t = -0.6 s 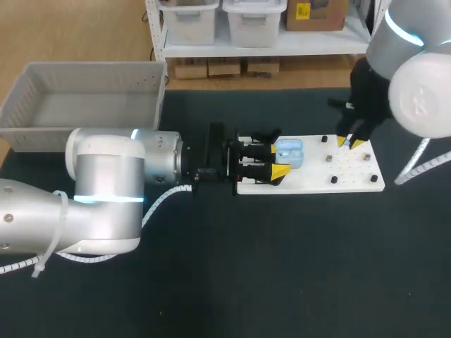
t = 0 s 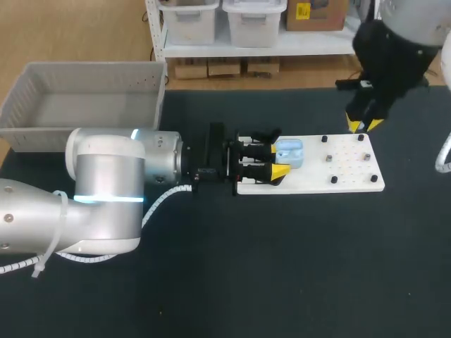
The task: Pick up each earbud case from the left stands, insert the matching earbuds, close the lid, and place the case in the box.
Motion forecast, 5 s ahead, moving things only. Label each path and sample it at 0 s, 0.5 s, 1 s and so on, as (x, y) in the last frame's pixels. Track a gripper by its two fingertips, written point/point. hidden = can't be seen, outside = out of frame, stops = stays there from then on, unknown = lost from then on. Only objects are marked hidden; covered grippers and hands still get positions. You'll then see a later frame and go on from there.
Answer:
light blue earbud: (361, 126) (348, 129) (332, 134) hidden hidden (293, 151) (289, 151) stops
robot's right gripper: (355, 130)/(364, 130) (335, 133)/(344, 132) (326, 138)/(335, 135) (305, 141)/(312, 136) (295, 150)/(302, 144) (286, 153)/(293, 148) stops

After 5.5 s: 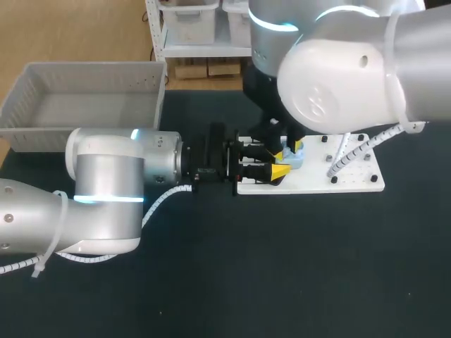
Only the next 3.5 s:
light blue earbud case: (289, 154) (289, 154) (289, 154) (289, 154) (289, 156) (289, 157) (257, 135) (169, 90)
robot's left gripper: (289, 156)/(289, 166) (289, 156)/(290, 166) (289, 156)/(290, 166) (289, 156)/(290, 166) (289, 156)/(290, 166) (289, 156)/(290, 166) (264, 136)/(265, 146) (163, 91)/(168, 99)
robot's right gripper: (281, 157)/(291, 151) (274, 145)/(312, 127) (287, 112)/(333, 109) (295, 126)/(340, 124) (296, 139)/(341, 136) (297, 127)/(344, 125) (322, 107)/(371, 106) (325, 112)/(374, 111)

